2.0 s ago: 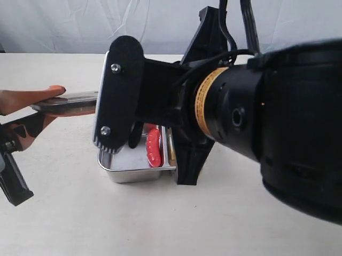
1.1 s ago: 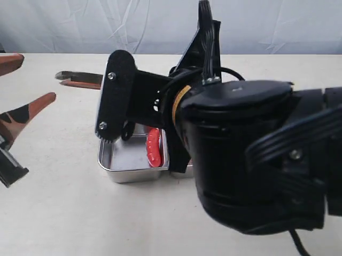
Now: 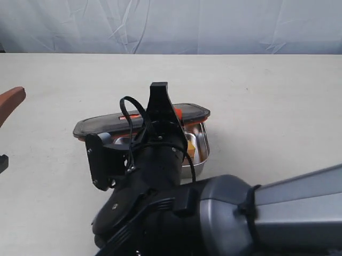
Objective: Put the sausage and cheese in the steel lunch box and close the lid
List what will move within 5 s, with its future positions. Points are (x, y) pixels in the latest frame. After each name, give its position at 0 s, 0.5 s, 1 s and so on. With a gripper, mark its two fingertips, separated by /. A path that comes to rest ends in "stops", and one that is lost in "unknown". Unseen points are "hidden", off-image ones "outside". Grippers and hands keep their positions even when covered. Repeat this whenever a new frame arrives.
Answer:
dark translucent lid with orange valve: (142, 122) (170, 108) (158, 126) (152, 136) (151, 138) (151, 140) (152, 144) stops
robot's left gripper: outside/(24, 90) outside/(25, 90) outside/(30, 90) outside/(30, 91) outside/(30, 91) outside/(30, 91) outside/(30, 91) outside/(30, 91) outside/(30, 91) outside/(27, 90) outside/(3, 84)
robot's right gripper: (169, 125)/(168, 116) (193, 113)/(193, 104) (179, 133)/(178, 125) (175, 151)/(175, 143) (173, 159)/(174, 150) (174, 161)/(174, 152) (181, 177)/(184, 145) (184, 183)/(188, 151) (179, 209)/(180, 200) (141, 244)/(141, 244) (124, 202)/(124, 202)

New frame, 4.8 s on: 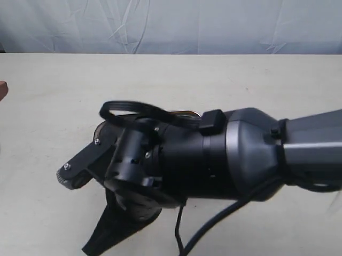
robot's left gripper: outside/(6, 85) outside/(3, 84) outside/(3, 84) outside/(5, 84) outside/(11, 85) (81, 121)/(81, 121) (117, 140)/(118, 141) (119, 154)/(119, 154) (126, 161)/(126, 162) (130, 163)/(130, 163) (127, 151)/(127, 151)
robot's right gripper: (132, 215)/(132, 215) (126, 207)/(126, 207) (135, 194)/(135, 194) (139, 192)/(139, 192) (140, 209)/(140, 209) (193, 129)/(193, 129) (188, 151)/(188, 151) (183, 154)/(183, 154) (180, 157)/(180, 157) (177, 159)/(177, 159) (175, 150)/(175, 150)

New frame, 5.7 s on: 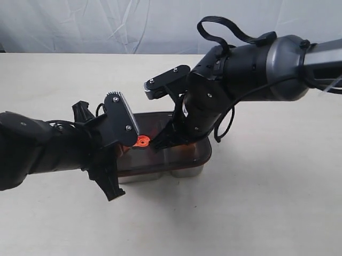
robot's left gripper: (127, 152)/(127, 152) (134, 140)/(134, 141) (132, 129)/(132, 129) (113, 104)/(113, 105) (56, 90)/(56, 90) (49, 88)/(49, 88) (47, 90)/(47, 90) (41, 89)/(42, 89) (38, 88)/(38, 88) (44, 94)/(45, 94) (45, 94)/(45, 94)
robot's right gripper: (186, 142)/(186, 142) (188, 135)/(188, 135) (190, 129)/(190, 129) (180, 122)/(180, 122) (118, 160)/(118, 160) (96, 168)/(96, 168) (96, 168)/(96, 168) (81, 167)/(81, 167) (89, 182)/(89, 182) (92, 181)/(92, 181) (99, 177)/(99, 177)

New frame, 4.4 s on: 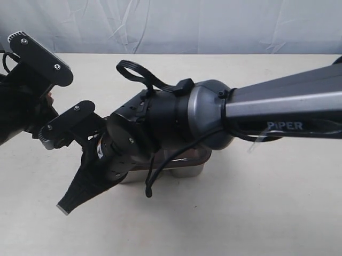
dark translucent lid with orange valve: (151, 140) (152, 138) (152, 138) (152, 139) (160, 140) stops
robot's left gripper: (44, 94)/(45, 94) (45, 94)/(45, 94) (42, 111)/(43, 112) (62, 130)/(62, 130) (78, 135)/(78, 135) (37, 109)/(37, 109) (106, 112)/(106, 113) (115, 140)/(115, 141) (116, 140)/(116, 140) (115, 129)/(115, 129) (126, 147)/(126, 147)
robot's right gripper: (92, 181)/(92, 181) (98, 175)/(98, 175) (94, 197)/(94, 197) (194, 155)/(194, 155) (188, 151)/(188, 151) (199, 122)/(199, 122) (201, 136)/(201, 136) (196, 143)/(196, 143) (189, 144)/(189, 144) (193, 141)/(193, 141) (203, 143)/(203, 143)

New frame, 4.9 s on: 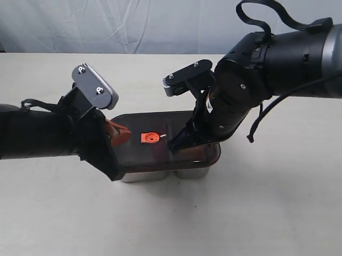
robot's left gripper: (128, 137)/(128, 137) (122, 167)/(122, 167) (119, 158)/(119, 158) (93, 95)/(93, 95) (2, 80)/(3, 80) outside outside outside stops
robot's right gripper: (202, 140)/(202, 140) (195, 156)/(195, 156) (193, 153)/(193, 153) (251, 95)/(251, 95) outside outside outside outside outside outside outside

